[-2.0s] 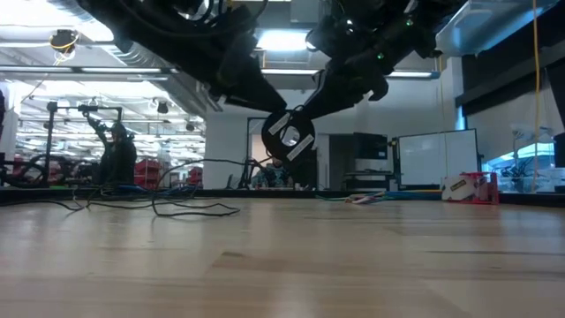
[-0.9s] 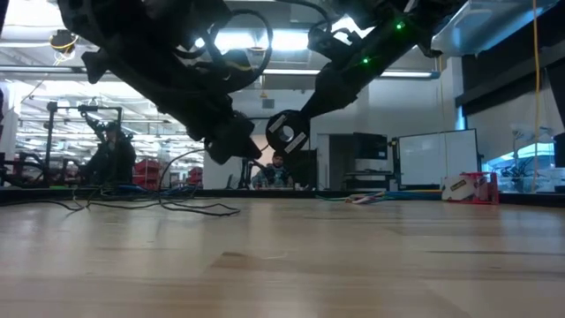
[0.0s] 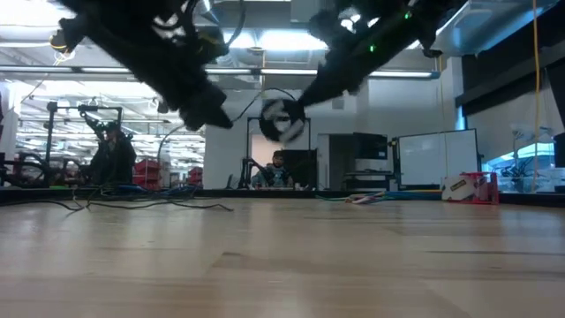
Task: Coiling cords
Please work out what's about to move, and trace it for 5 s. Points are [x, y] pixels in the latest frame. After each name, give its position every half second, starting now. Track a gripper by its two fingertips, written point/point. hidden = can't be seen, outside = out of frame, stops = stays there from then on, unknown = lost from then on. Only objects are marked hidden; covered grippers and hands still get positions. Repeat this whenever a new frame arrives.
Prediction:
black cord spool: [282, 120] [252, 55] [241, 51] [239, 74] [239, 130] [240, 185] [240, 196] stops
thin black cord: [169, 173] [168, 170] [170, 167] [171, 171] [169, 184] [168, 197] [169, 200] [168, 190] [166, 189] [167, 195] [192, 208]
robot's left gripper: [232, 121]/[232, 121] [235, 123]/[236, 123] [253, 97]/[254, 97] [256, 90]/[258, 90] [249, 100]/[259, 98] [215, 134]/[222, 139] [217, 152]/[223, 157] [226, 152]/[223, 164] [227, 138]/[222, 153] [194, 99]/[184, 95] [197, 108]/[192, 107]
robot's right gripper: [295, 112]/[295, 112] [268, 45]/[268, 45] [255, 40]/[255, 40] [252, 64]/[253, 64] [255, 81]/[255, 81] [268, 125]/[268, 124] [292, 170]/[290, 168] [311, 182]/[307, 172] [284, 196]/[283, 182] [278, 178]/[279, 163] [274, 177]/[273, 161]

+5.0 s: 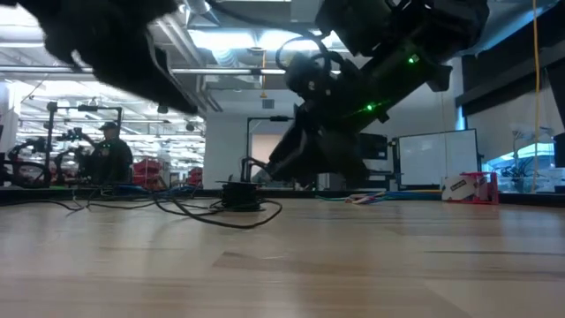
black cord spool: [240, 196] [240, 196] [240, 196] [239, 179] [229, 129] [228, 131] [227, 131] [235, 108] [245, 80] [250, 72] [256, 63]
thin black cord: [192, 208] [192, 208] [192, 208] [196, 205] [201, 195] [203, 191] [213, 191] [226, 193] [233, 192] [238, 188] [243, 184]
robot's left gripper: [197, 108]/[192, 107] [243, 163]/[240, 176] [247, 178]/[245, 191] [245, 173]/[244, 174] [232, 107]/[232, 107] [232, 110]/[233, 111] [233, 111]/[233, 112] [234, 99]/[234, 99] [255, 43]/[255, 43] [258, 38]/[258, 38] [259, 38]/[259, 38]
robot's right gripper: [274, 177]/[273, 161] [293, 183]/[290, 163] [292, 186]/[290, 167] [293, 183]/[291, 165] [290, 118]/[286, 114] [271, 123]/[271, 123] [270, 134]/[270, 133] [296, 117]/[296, 117] [263, 125]/[264, 125] [254, 118]/[257, 118] [299, 92]/[300, 92]

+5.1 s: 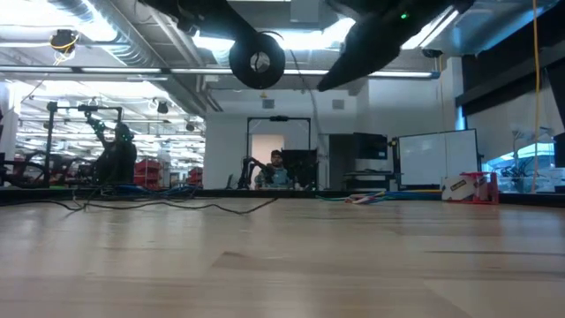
black cord spool: [257, 61] [257, 62] [257, 61] [252, 64] [260, 37] [266, 14] [264, 19] [263, 20] [265, 8] [266, 2] [268, 4]
thin black cord: [244, 184] [245, 185] [247, 185] [249, 183] [249, 181] [231, 180] [225, 180] [224, 180] [224, 179] [227, 178] [236, 177]
robot's left gripper: [259, 39]/[259, 39] [259, 40]/[259, 40] [259, 40]/[259, 40] [255, 35]/[255, 34] [259, 23]/[259, 23] outside [270, 4]/[270, 4] [267, 6]/[267, 6] outside stops
robot's right gripper: [314, 90]/[314, 90] [320, 132]/[318, 135] [314, 139]/[314, 140] [324, 120]/[324, 120] [321, 105]/[321, 105] [264, 106]/[264, 106] [247, 81]/[247, 81] [253, 82]/[254, 82] [252, 85]/[253, 85] [249, 84]/[251, 85] [306, 66]/[305, 67]

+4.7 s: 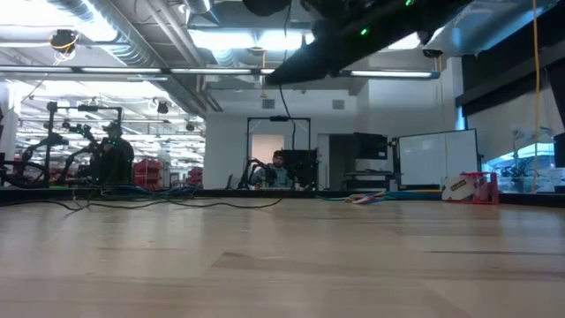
thin black cord: [231, 178] [240, 177] [239, 177] [238, 177] [238, 177] [234, 176] [226, 173] [221, 172] [225, 173] stops
robot's left gripper: outside outside outside outside outside outside [224, 34]/[227, 32] [270, 59]/[277, 57] [285, 68]/[289, 64] [279, 58]/[282, 52] [287, 71]/[291, 67]
robot's right gripper: [264, 84]/[267, 85] [318, 36]/[317, 40] outside [284, 5]/[282, 10] [282, 4]/[282, 5] [282, 1]/[281, 2] outside outside stops

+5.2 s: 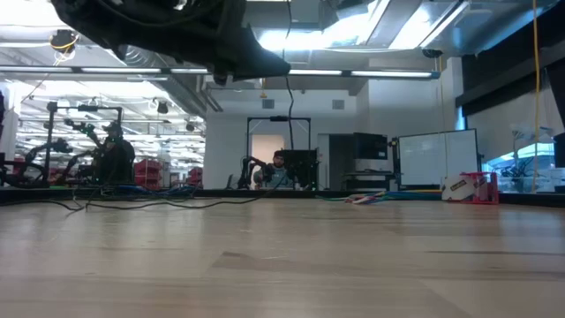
black cord spool: hidden hidden [269, 14] [279, 55] [269, 74] [261, 72] [259, 72] [256, 71] [252, 65] [247, 58] [242, 45]
thin black cord: [226, 173] [224, 175] [216, 175] [209, 172] [205, 170] [203, 170] [203, 171] [204, 172] [208, 175] [212, 178] [207, 174]
robot's left gripper: [288, 72]/[289, 70] [271, 97]/[271, 97] [235, 88]/[235, 88] [221, 74]/[221, 74] [235, 34]/[235, 34] [245, 45]/[245, 45] [239, 65]/[239, 65] [257, 34]/[257, 34] [271, 50]/[271, 50] [263, 64]/[262, 64] [258, 50]/[258, 51]
robot's right gripper: outside outside [283, 9]/[283, 9] [295, 51]/[295, 51] [287, 92]/[287, 92] [277, 87]/[277, 87] [282, 103]/[282, 103] [277, 91]/[277, 91] [270, 83]/[269, 83] [267, 79]/[266, 78] [259, 65]/[258, 64]

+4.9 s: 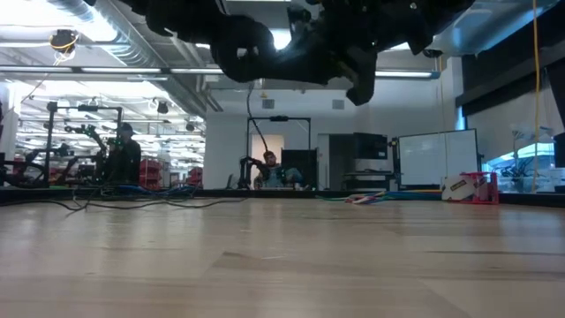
black cord spool: [243, 49] [240, 26] [237, 2] hidden hidden [243, 2] [246, 3] stops
thin black cord: [208, 175] [200, 170] [200, 159] [202, 157] [204, 156] [208, 160] [210, 164] [210, 165] [211, 165] [212, 164] [217, 161]
robot's left gripper: [260, 53]/[260, 53] [257, 54]/[254, 57] [234, 21]/[234, 21] [206, 37]/[203, 33] [213, 16]/[209, 9] [215, 3]/outside outside outside outside outside outside
robot's right gripper: [261, 70]/[260, 69] [253, 46]/[252, 45] [247, 4]/[247, 4] outside outside [250, 0]/[250, 1] [252, 14]/[253, 14] [251, 11]/[252, 11] [252, 12]/[252, 13] [254, 14]/[255, 17] [280, 47]/[282, 51]

